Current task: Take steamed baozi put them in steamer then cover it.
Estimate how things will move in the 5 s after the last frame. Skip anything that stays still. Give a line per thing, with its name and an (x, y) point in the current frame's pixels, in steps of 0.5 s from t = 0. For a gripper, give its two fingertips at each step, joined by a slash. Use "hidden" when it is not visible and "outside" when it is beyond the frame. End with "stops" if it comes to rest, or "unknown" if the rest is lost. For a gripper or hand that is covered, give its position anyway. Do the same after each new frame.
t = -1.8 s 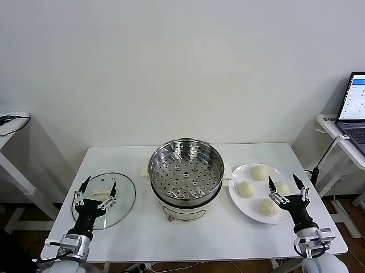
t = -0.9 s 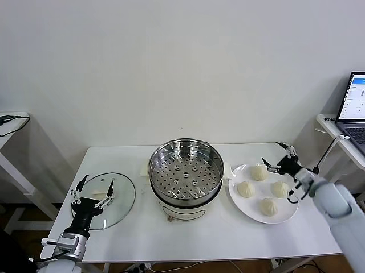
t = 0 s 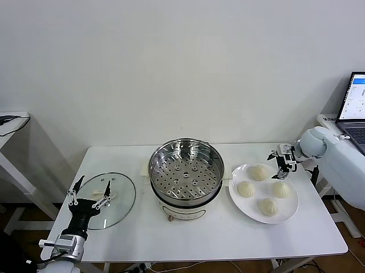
white baozi: (259, 173) (259, 173) (259, 172) (258, 172) (257, 163) (243, 139) (210, 140) (194, 150) (189, 154) (186, 155) (186, 157)
robot's left gripper: (82, 176)/(109, 181) (83, 177)/(110, 181) (82, 177)/(109, 182) (82, 177)/(109, 182) (82, 177)/(109, 182) (78, 177)/(106, 182) (72, 177)/(100, 181) (68, 178)/(96, 182) (66, 179)/(94, 183) stops
robot's right gripper: (270, 161)/(274, 180) (266, 163)/(270, 181) (261, 164)/(265, 182) (260, 166)/(264, 180) (260, 153)/(265, 168) (232, 129)/(247, 142) (196, 140)/(215, 144) (185, 152)/(203, 153) (181, 153)/(199, 155) (179, 153)/(197, 156) (179, 148)/(199, 153)

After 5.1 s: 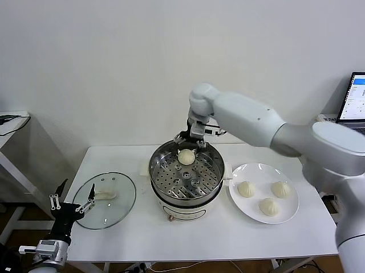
white baozi: (246, 189) (246, 189) (246, 189) (246, 189) (246, 189) (246, 189) (248, 188) (237, 179) (222, 168) (199, 163) (172, 166)
robot's left gripper: (65, 179)/(94, 183) (71, 178)/(99, 182) (74, 177)/(102, 182) (74, 178)/(103, 183) (75, 179)/(103, 183) (75, 179)/(102, 184) (74, 179)/(102, 183) (74, 178)/(102, 183) (72, 174)/(101, 179) (67, 174)/(96, 179) (64, 176)/(93, 180)
robot's right gripper: (182, 144)/(203, 150) (226, 141)/(243, 156) (253, 161)/(261, 180) (252, 173)/(258, 192) (250, 179)/(254, 198) (247, 182)/(251, 198) (250, 181)/(253, 196) (255, 164)/(259, 181) (232, 152)/(237, 171) (196, 155)/(201, 173) (173, 158)/(177, 175)

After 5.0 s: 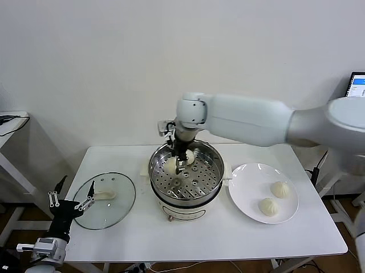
white baozi: (172, 166) (166, 173) stops
white baozi: (269, 207) (269, 207) (269, 207) (269, 207) (269, 207) (269, 207) (269, 207) (269, 203) (269, 183) (241, 168) (213, 154)
robot's left gripper: (64, 176)/(93, 180) (63, 177)/(92, 181) (67, 176)/(96, 181) (72, 176)/(101, 182) (76, 177)/(104, 182) (77, 177)/(105, 183) (77, 178)/(105, 183) (78, 178)/(106, 184) (78, 177)/(106, 183) stops
robot's right gripper: (173, 158)/(177, 175) (166, 161)/(170, 180) (197, 149)/(203, 168) (258, 164)/(267, 185) (274, 187)/(284, 208) (270, 194)/(277, 214) (268, 198)/(275, 217) (269, 198)/(275, 215) (266, 172)/(272, 189) (239, 138)/(252, 154) (203, 146)/(222, 154)

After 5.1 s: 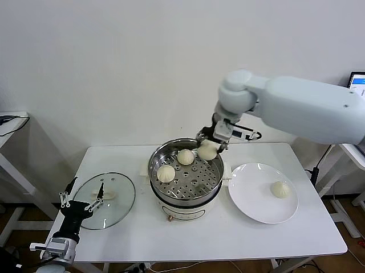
white baozi: (208, 151) (191, 170) (186, 180) (184, 188) stops
robot's left gripper: (75, 177)/(103, 183) (73, 178)/(101, 183) (72, 179)/(99, 184) (70, 179)/(98, 184) (74, 178)/(101, 183) (80, 177)/(107, 183) (85, 177)/(112, 183) stops
robot's right gripper: (197, 149)/(217, 155) (181, 171)/(201, 173) (175, 185)/(195, 186) (174, 190)/(196, 191) (189, 167)/(212, 173) (253, 158)/(271, 175) (283, 172)/(294, 191) (283, 177)/(291, 196) (279, 181)/(288, 200) (281, 184)/(288, 198) (283, 178)/(289, 193)

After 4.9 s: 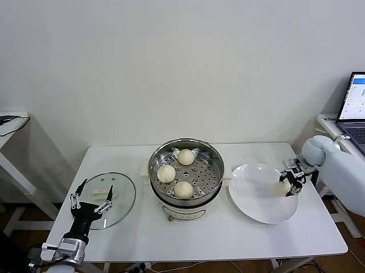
white baozi: (282, 188) (270, 167) (243, 159) (219, 161) (208, 163) (206, 168) (204, 173) stops
robot's left gripper: (85, 179)/(112, 185) (87, 177)/(114, 184) (86, 173)/(113, 180) (80, 173)/(107, 179) (74, 174)/(101, 179) (74, 174)/(101, 179) (72, 175)/(100, 180) (74, 173)/(101, 179) (79, 170)/(107, 176) (84, 170)/(111, 176) (84, 174)/(110, 180)
robot's right gripper: (283, 181)/(289, 196) (272, 159)/(278, 176) (242, 150)/(249, 168) (218, 153)/(225, 171) (206, 156)/(212, 171) (206, 161)/(212, 176) (203, 165)/(209, 180) (209, 152)/(216, 171) (219, 129)/(220, 150) (245, 100)/(229, 116) (268, 148)/(245, 153)

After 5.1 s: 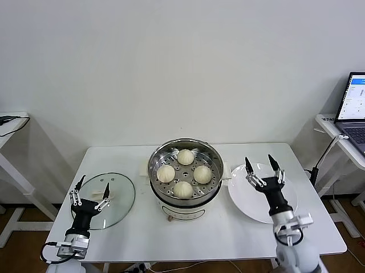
glass lid with white handle: (104, 201) (104, 201) (104, 201) (104, 201) (104, 201) (103, 200) (90, 190) (92, 174) (125, 165) (161, 162) (176, 162)
robot's left gripper: (83, 175)/(109, 182) (89, 187)/(102, 198) (95, 188)/(102, 199) (98, 181)/(103, 192) (101, 176)/(105, 187) (103, 180)/(105, 185) (96, 176)/(97, 177) (78, 151)/(79, 153) (120, 139)/(121, 141) (161, 138)/(161, 140) (177, 139)/(177, 141)
robot's right gripper: (271, 156)/(248, 159) (278, 172)/(254, 170) (279, 178)/(255, 175) (280, 180)/(256, 177) (279, 181)/(255, 178) (277, 181)/(254, 178) (277, 180)/(254, 177) (278, 178)/(255, 175) (282, 180)/(258, 176) (284, 182)/(260, 178) (283, 183)/(259, 179)

